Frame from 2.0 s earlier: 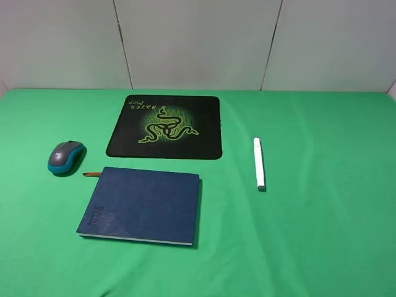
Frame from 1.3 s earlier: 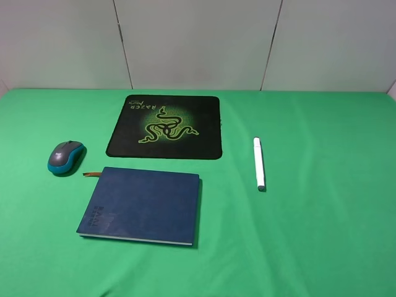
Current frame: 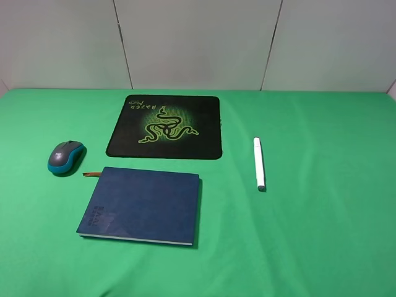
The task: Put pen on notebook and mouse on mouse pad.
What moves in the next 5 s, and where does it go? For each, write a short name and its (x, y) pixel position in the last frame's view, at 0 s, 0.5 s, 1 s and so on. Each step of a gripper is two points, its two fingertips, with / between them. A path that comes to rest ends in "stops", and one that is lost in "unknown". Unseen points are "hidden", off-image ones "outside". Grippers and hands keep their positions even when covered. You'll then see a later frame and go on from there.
gray and teal computer mouse: (66, 157) (66, 157) (66, 157) (66, 157) (66, 157) (66, 157) (64, 157) (63, 158) (57, 150) (75, 124) (113, 116)
left gripper: outside outside (0, 122)/(28, 122) (7, 137)/(55, 136) (24, 152)/(73, 150) (36, 161)/(83, 160) (46, 162)/(81, 161) (49, 161)/(77, 161) (42, 152)/(72, 152) (61, 126)/(91, 127) (99, 116)/(128, 119)

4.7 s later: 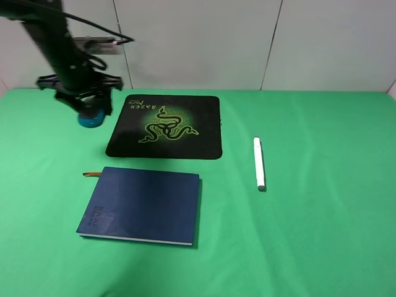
gray and teal computer mouse: (93, 111) (129, 119) (161, 127) stops
left gripper: (79, 112)/(110, 114) (115, 120)/(143, 122) (146, 125)/(174, 127) (129, 96)/(167, 101) (112, 67)/(160, 74) (73, 77)/(116, 80) (14, 122)/(38, 116) outside outside outside outside

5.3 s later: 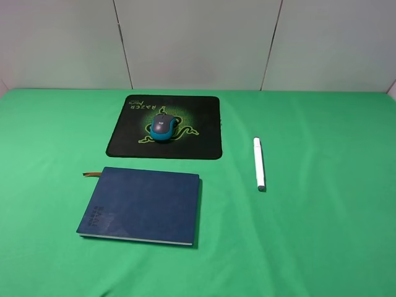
right gripper: outside outside outside outside (341, 122)/(374, 106) (272, 130)/(317, 116) (251, 139)/(292, 128) (246, 157)/(285, 146) (243, 166)/(280, 154) (246, 167)/(276, 157) (252, 166)/(271, 159)

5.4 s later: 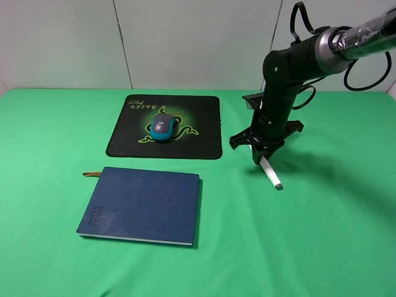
white marker pen: (265, 166) (277, 138) (272, 127) (228, 148) (152, 179) (137, 194) (138, 199) (141, 205) stops
right gripper: (257, 164)/(267, 160) (268, 139)/(280, 134) (262, 128)/(275, 123) (215, 145)/(227, 137) (142, 184)/(150, 172) (130, 200)/(137, 189) (129, 203)/(136, 192) (124, 219)/(146, 184) (122, 225)/(149, 181) (121, 203)/(151, 158) (164, 187)/(195, 133)

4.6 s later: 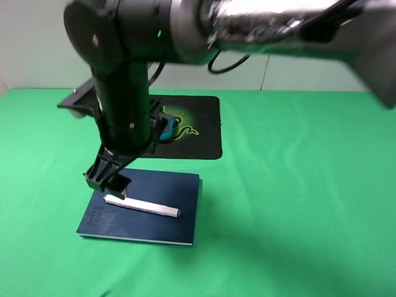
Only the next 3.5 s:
right gripper: (121, 197)/(152, 152) (175, 184)/(206, 128) (229, 171)/(260, 104) (272, 161)/(303, 85) outside outside outside outside

